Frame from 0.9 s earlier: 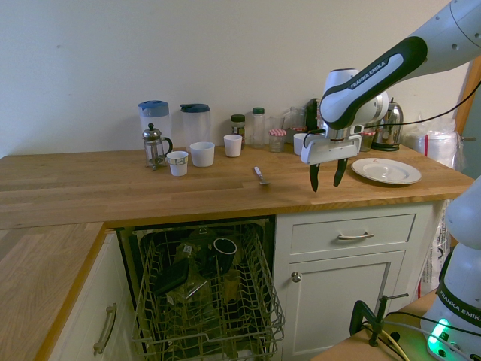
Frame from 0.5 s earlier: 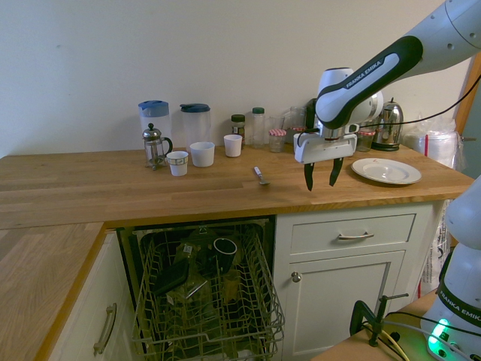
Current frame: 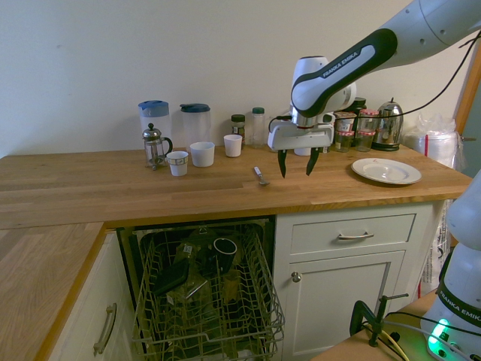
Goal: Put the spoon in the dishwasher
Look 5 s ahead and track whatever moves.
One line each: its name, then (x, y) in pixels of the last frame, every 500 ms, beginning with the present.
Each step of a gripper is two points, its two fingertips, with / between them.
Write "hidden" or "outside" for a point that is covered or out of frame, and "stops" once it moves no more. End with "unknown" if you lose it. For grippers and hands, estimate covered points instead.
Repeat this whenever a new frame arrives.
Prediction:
white-handled spoon: (260, 176) (260, 176) (260, 176) (260, 176) (260, 176) (260, 176) (261, 177) (262, 177) (264, 163) (266, 186) (257, 245)
robot gripper: (284, 178)/(307, 175) (264, 172)/(288, 171) (256, 174)/(278, 174) (255, 179)/(277, 178) (253, 180)/(274, 180) (256, 180)/(273, 180) (259, 181)/(267, 181) (261, 181)/(264, 181) (263, 163)/(267, 163) (264, 190)/(268, 190) (258, 250)/(262, 249)

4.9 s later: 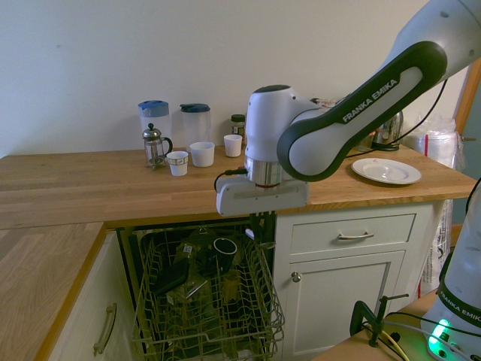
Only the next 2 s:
white-handled spoon: (259, 240) (243, 276) (240, 280) (241, 288) (241, 294)
robot gripper: (260, 245)/(265, 244) (243, 279)/(248, 278) (241, 283)/(245, 282) (242, 291)/(246, 290) (240, 296)/(245, 295)

